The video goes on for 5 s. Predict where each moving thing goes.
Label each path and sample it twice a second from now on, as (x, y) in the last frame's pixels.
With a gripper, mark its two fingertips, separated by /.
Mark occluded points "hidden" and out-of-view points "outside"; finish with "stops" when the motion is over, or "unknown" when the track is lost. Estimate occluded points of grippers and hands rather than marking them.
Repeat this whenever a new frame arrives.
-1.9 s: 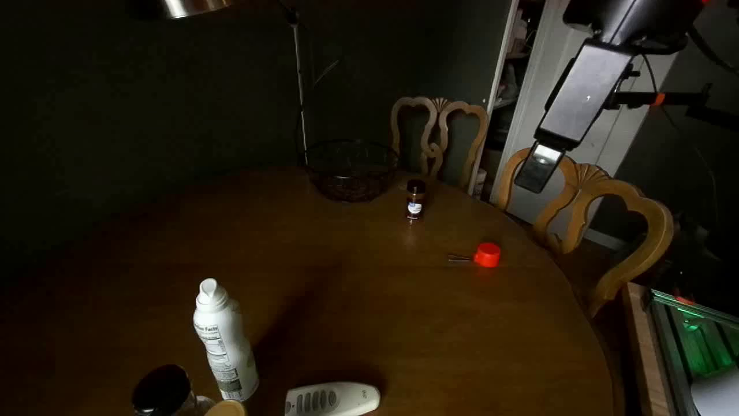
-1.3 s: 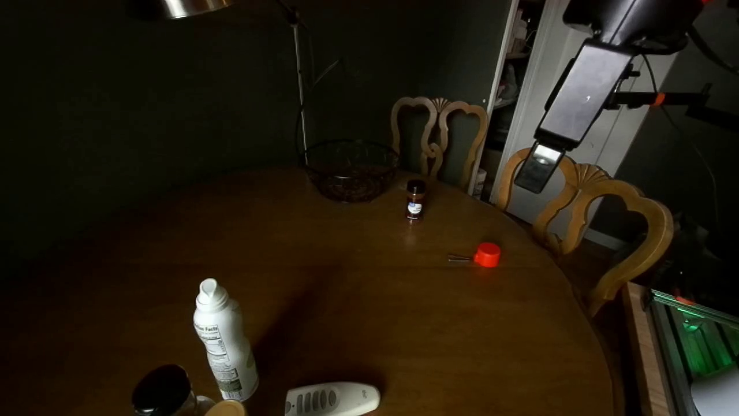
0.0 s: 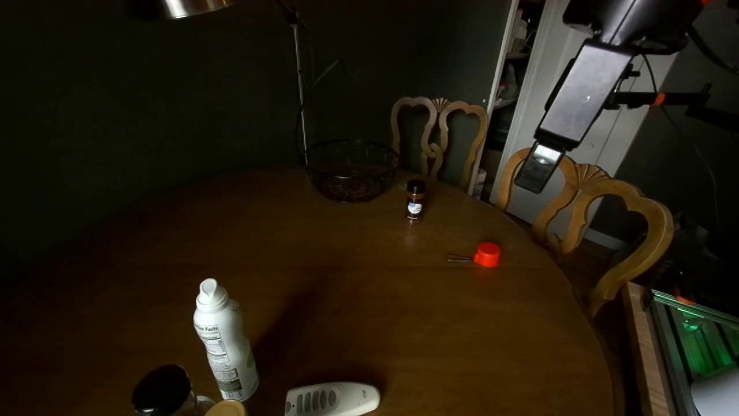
gripper: (537, 162)/(524, 188) (536, 162)/(524, 187) (520, 183)/(514, 213) (493, 202)/(490, 234) (486, 201)/(483, 234) (477, 206)/(473, 238) (465, 221)/(464, 251) (465, 232)/(468, 262) (477, 240)/(482, 270) (478, 248)/(482, 266) (475, 252)/(476, 256)

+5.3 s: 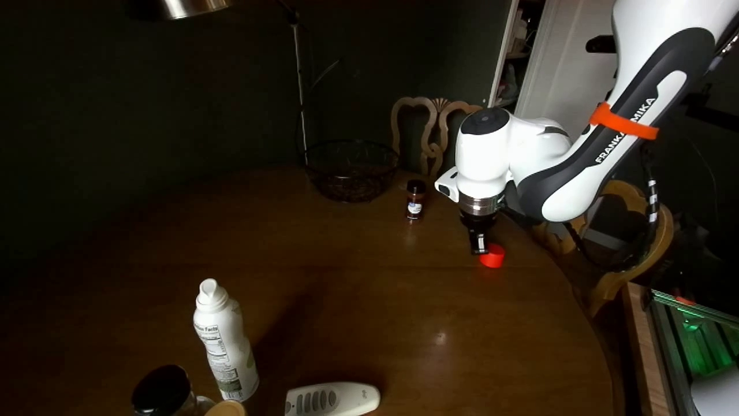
red measuring cup with metal handle: (491, 254) (491, 254) (491, 254) (491, 254) (491, 254) (491, 254) (491, 254) (491, 254) (491, 254) (491, 254) (513, 252)
gripper: (475, 252)/(475, 253) (471, 242)/(472, 250) (473, 224)/(487, 247) (477, 232)/(502, 258) (478, 229)/(506, 253) (482, 233)/(511, 256) (483, 243)/(514, 265) (477, 247)/(508, 269) (478, 246)/(504, 265) (482, 251)/(500, 264) (505, 258)/(527, 271)

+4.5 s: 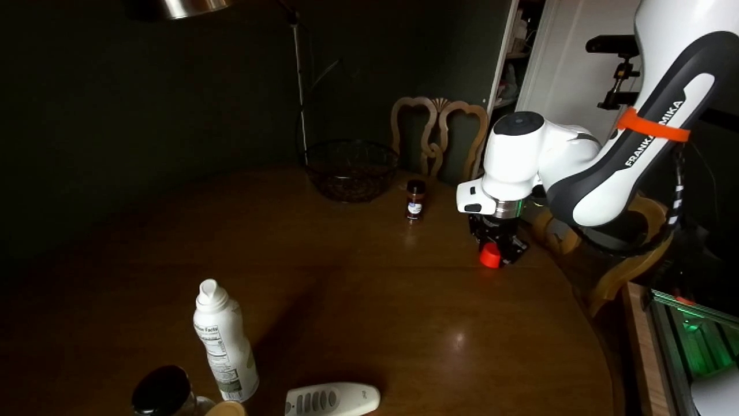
red measuring cup with metal handle: (491, 254) (514, 252) (535, 227) (541, 216) (526, 211) (497, 199) (460, 215) (426, 261) (393, 327) (355, 365) (321, 363)
gripper: (482, 251)/(500, 264) (507, 258)/(529, 270) (519, 234)/(552, 242) (525, 224)/(561, 231) (511, 220)/(552, 229) (467, 202)/(523, 219) (412, 212)/(472, 244) (407, 221)/(470, 254) (359, 309)/(437, 354) (316, 352)/(383, 393) (295, 354)/(357, 396)

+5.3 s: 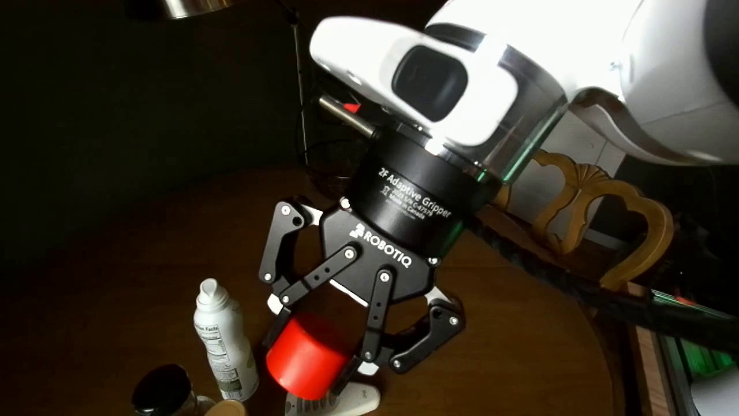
red measuring cup with metal handle: (307, 357) (298, 357) (289, 357) (362, 342) (385, 354) (427, 354) (435, 319) (435, 322) (436, 336) (434, 339) (432, 343)
gripper: (274, 342)/(332, 381) (248, 347)/(306, 376) (244, 355)/(303, 378) (340, 336)/(382, 352) (352, 352)/(400, 369) (404, 350)/(449, 368) (417, 310)/(452, 331) (422, 307)/(450, 329) (424, 328)/(444, 355) (440, 284)/(461, 316) (493, 224)/(503, 246)

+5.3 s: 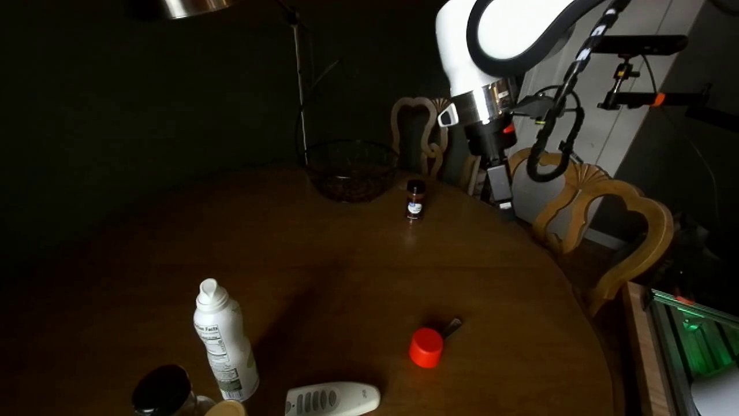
gripper: (508, 200)/(510, 220) (553, 173)/(548, 189) (615, 143)/(601, 155) (698, 126)/(676, 132) outside/(723, 117) outside/(732, 112) outside outside outside outside outside

